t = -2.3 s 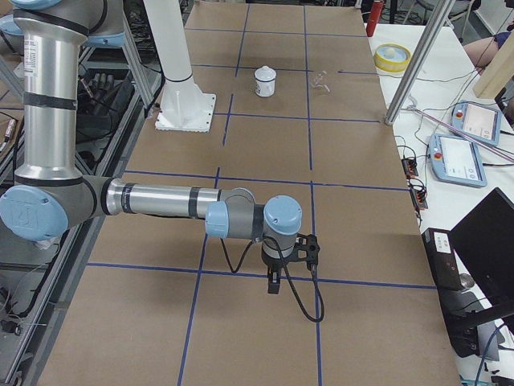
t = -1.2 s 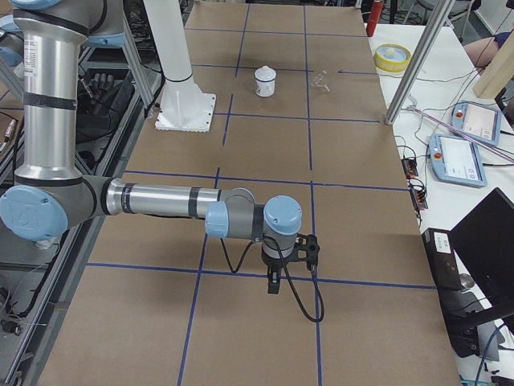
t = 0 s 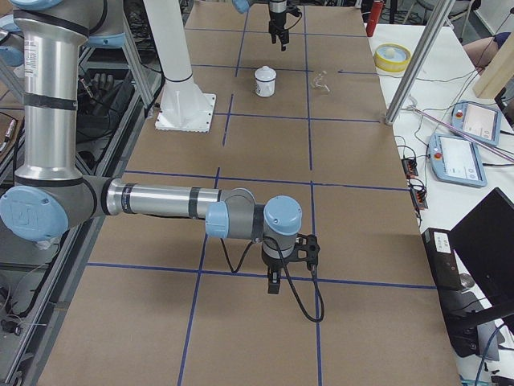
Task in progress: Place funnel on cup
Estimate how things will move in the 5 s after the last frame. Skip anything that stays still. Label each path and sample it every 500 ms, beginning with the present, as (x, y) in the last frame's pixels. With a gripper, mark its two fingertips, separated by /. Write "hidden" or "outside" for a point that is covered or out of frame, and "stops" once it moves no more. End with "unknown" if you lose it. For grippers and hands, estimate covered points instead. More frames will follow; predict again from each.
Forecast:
white lid with knob: (265, 72) (265, 72) (265, 72) (265, 72) (265, 72) (265, 70) (269, 57) (278, 30) (278, 29) (277, 38) (274, 49)
robot's left gripper: (273, 47)/(281, 54) (264, 62)/(273, 70) (263, 65)/(271, 73) (261, 68)/(268, 75) (261, 69)/(267, 75) (262, 66)/(266, 69) (273, 39)/(276, 42) (275, 27)/(276, 29) (274, 27)/(275, 30) (276, 32)/(278, 35) (270, 49)/(272, 51)

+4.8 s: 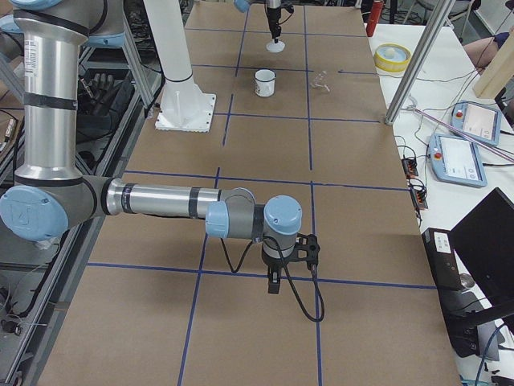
white lid with knob: (275, 46) (270, 55) (264, 64) stops
robot's left gripper: (272, 44)/(274, 46) (264, 58)/(267, 60) (260, 63)/(263, 67) (261, 55)/(267, 62) (282, 48)/(289, 54) (298, 52)/(308, 54) (312, 56)/(324, 52) (317, 63)/(330, 55) (315, 71)/(328, 64) (318, 75)/(330, 70) (321, 77)/(328, 74)

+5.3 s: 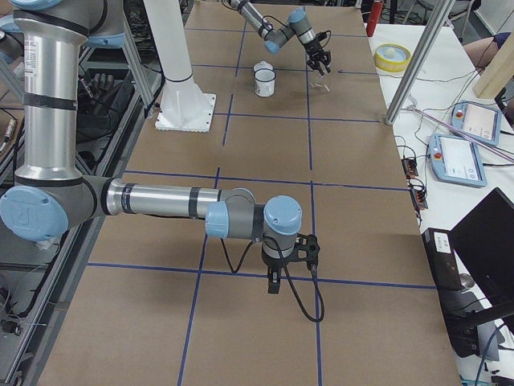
clear funnel: (320, 81) (320, 74) (320, 67) (318, 60) (290, 58) (269, 58) (266, 63) (264, 68) stops
robot's left gripper: (321, 78)/(327, 75) (324, 76)/(325, 76) (331, 60)/(332, 60) (319, 51)/(320, 51) (290, 58)/(291, 58) (274, 64)/(275, 64) (273, 69)/(274, 70) (271, 75)/(272, 75) (273, 77)/(273, 77) (271, 78)/(273, 78) (267, 70)/(279, 78)

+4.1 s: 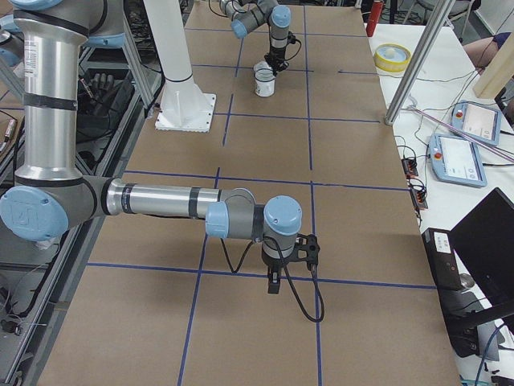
robot's left gripper: (273, 77)/(273, 77) (270, 77)/(274, 79) (269, 67)/(281, 75) (290, 41)/(298, 49) (299, 15)/(302, 23) outside/(296, 1) outside/(290, 0) outside stops

